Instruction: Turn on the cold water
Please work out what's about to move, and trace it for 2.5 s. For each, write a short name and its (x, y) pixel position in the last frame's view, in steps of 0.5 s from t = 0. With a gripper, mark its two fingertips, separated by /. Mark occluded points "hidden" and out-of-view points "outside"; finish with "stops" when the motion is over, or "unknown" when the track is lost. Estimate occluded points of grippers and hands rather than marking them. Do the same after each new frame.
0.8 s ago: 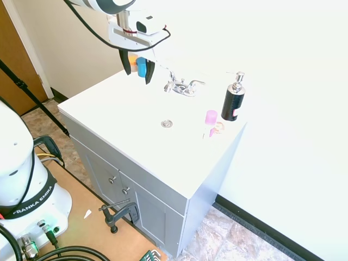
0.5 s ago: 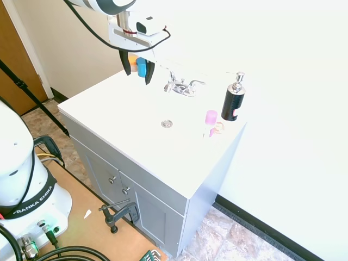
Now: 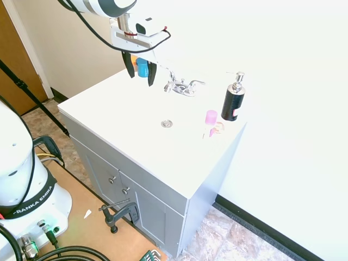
robot gripper: (132, 78)/(150, 86) (161, 78)/(175, 85) (193, 78)/(206, 85) (203, 82)/(215, 88) (201, 85)/(214, 91) (193, 84)/(205, 90)

